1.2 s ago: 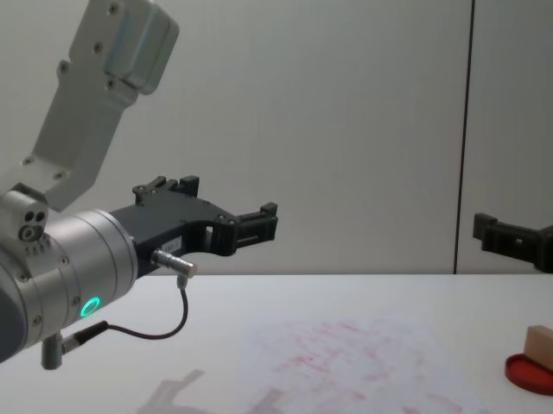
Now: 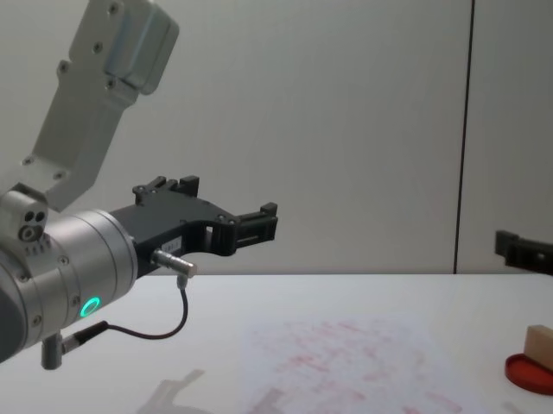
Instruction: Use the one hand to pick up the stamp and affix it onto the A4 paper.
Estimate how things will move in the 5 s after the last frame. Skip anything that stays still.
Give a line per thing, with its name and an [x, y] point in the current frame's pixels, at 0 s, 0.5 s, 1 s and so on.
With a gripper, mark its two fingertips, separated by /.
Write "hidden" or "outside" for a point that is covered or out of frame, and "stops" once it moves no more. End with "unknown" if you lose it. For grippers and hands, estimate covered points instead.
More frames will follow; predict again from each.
wooden block stamp: [548, 351] [548, 351] [548, 351] [548, 351] [547, 350] [539, 341] [501, 316] [441, 319] [413, 341] [406, 354] [398, 367]
right gripper: [501, 243]/[551, 217] [524, 280]/[551, 257] [541, 314]/[551, 293] [538, 337]/[551, 319] [541, 346]/[551, 334] [536, 338]/[549, 331] [498, 314]/[522, 308] [438, 317]/[462, 311] [411, 340]/[434, 332] [402, 352]/[425, 344] [394, 365]/[416, 356]

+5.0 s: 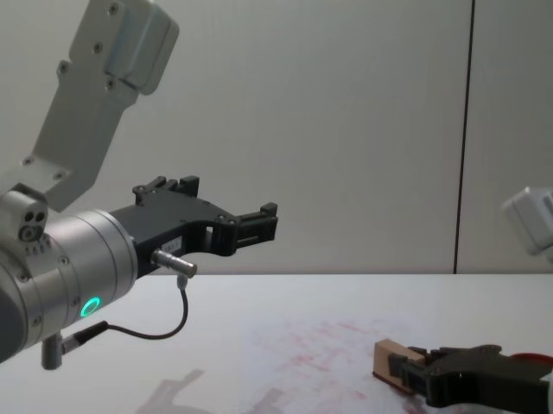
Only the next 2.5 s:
wooden block stamp: [398, 367] [402, 350] [432, 316] [476, 308] [519, 321] [534, 343]
right gripper: [394, 365]/[416, 356] [399, 348]/[421, 341] [429, 314]/[452, 308] [473, 306]/[496, 301] [516, 318]/[540, 313] [531, 341]/[551, 335]

